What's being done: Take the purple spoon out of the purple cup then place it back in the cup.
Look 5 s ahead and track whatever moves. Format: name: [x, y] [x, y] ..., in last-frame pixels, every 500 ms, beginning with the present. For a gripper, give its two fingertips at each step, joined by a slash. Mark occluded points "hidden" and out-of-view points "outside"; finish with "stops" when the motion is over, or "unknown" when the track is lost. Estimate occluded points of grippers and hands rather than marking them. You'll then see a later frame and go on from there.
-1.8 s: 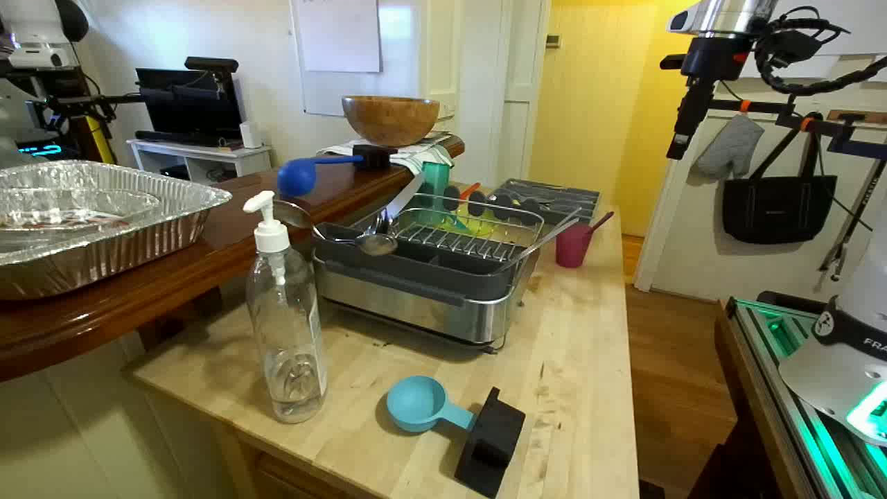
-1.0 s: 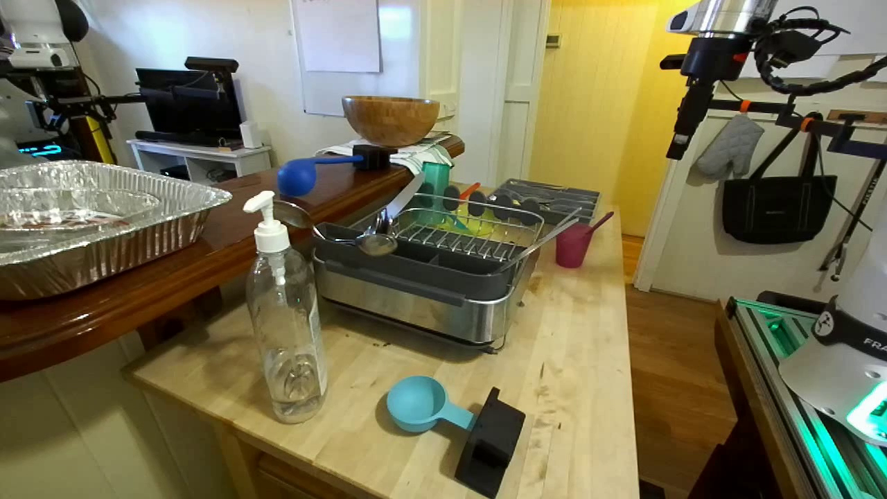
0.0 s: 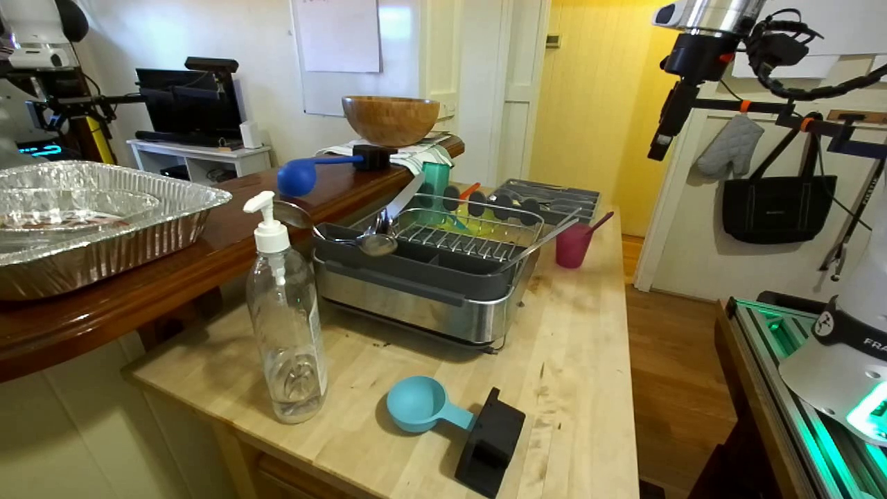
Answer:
purple spoon: [589, 231] [589, 231] [589, 231] [589, 231] [589, 231] [588, 232] [586, 230] [589, 215] [595, 192] [600, 173] [598, 171]
gripper: [654, 149]/[653, 160] [621, 166]/[617, 179] [614, 186]/[606, 199] [608, 201]/[598, 214] [604, 215]/[594, 228] [599, 230]/[594, 236] [597, 230]/[594, 234] [601, 217]/[599, 221] [617, 192]/[616, 195] [624, 158]/[623, 162] [624, 159]/[622, 163]

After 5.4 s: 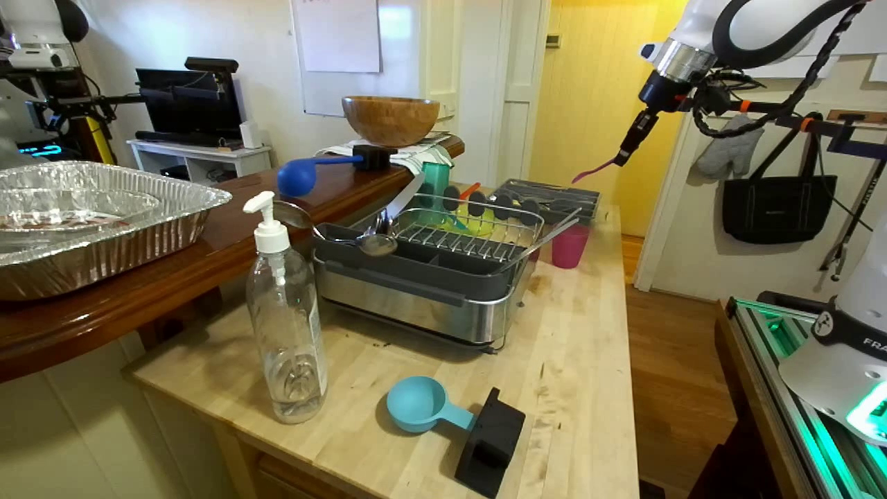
purple spoon: [597, 169] [594, 184] [590, 198] [579, 215] [575, 226] [585, 239] [593, 247] stops
gripper: [619, 162]/[617, 165] [621, 177]/[619, 180] [615, 192]/[613, 195] [596, 212]/[593, 215] [595, 223]/[593, 226] [600, 224]/[595, 229] [602, 214]/[593, 226] [600, 209]/[589, 220] [600, 213]/[589, 225] [594, 221]/[581, 232] [585, 233]/[571, 242]

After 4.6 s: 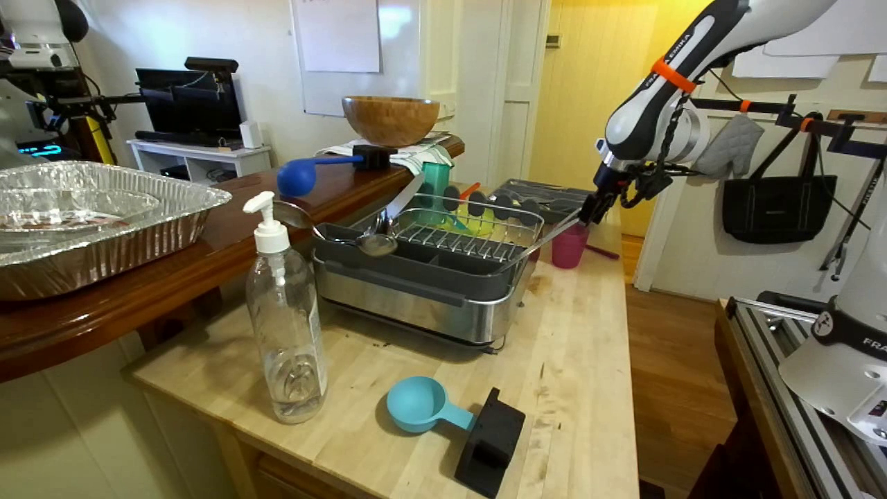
purple spoon: [593, 247] [593, 247] [591, 246] [588, 241] [581, 223] [567, 199] [556, 184] stops
gripper: [593, 223]/[578, 234] [583, 236]/[570, 244] [575, 237]/[568, 241] [573, 234]/[567, 237] [566, 214]/[559, 217] [553, 185]/[547, 190] [542, 170]/[536, 175] stops

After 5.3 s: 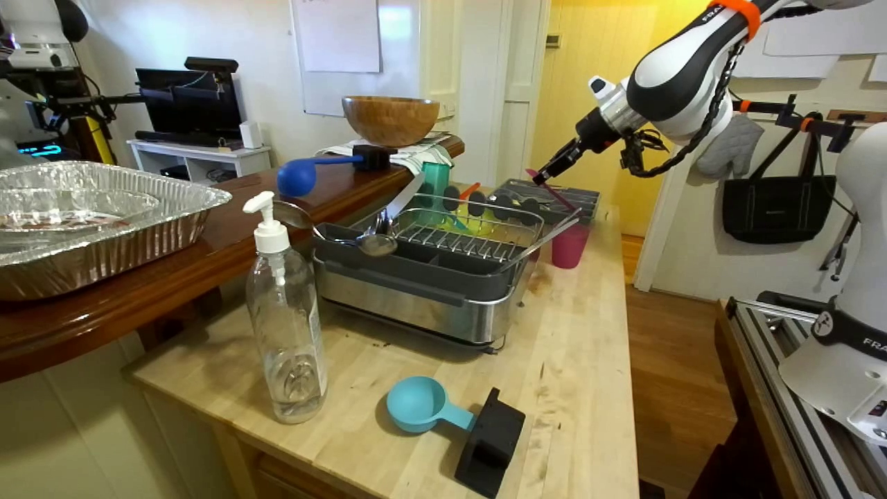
purple spoon: [552, 193] [548, 199] [547, 206] [546, 213] [546, 215] [549, 216] [555, 221] [562, 227] stops
gripper: [538, 178]/[534, 183] [534, 185]/[531, 190] [530, 192]/[527, 198] [527, 198]/[524, 205] [527, 197]/[524, 204] [529, 198]/[525, 205] [538, 206]/[534, 213] [547, 204]/[542, 217] [551, 197]/[543, 216] [567, 194]/[559, 213] [587, 190]/[579, 207]

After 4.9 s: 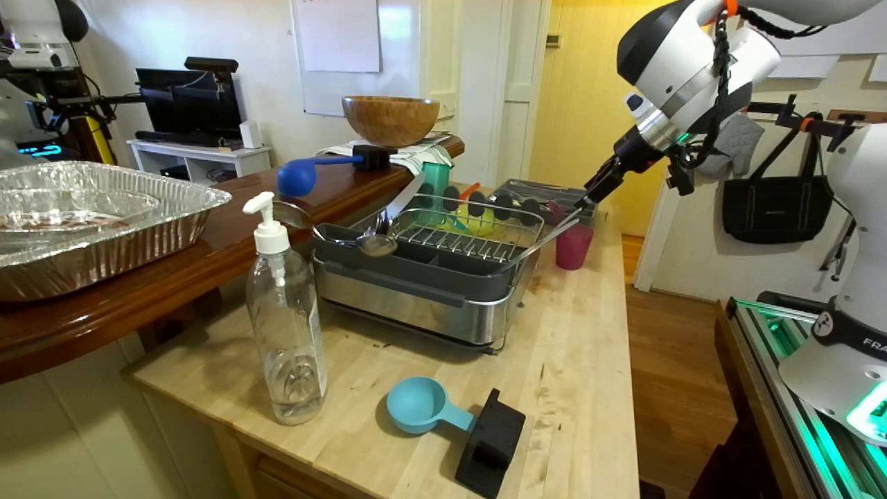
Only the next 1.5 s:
gripper: [584, 190]/[576, 208] [602, 200]/[598, 215] [612, 176]/[606, 187] [615, 164]/[609, 173]

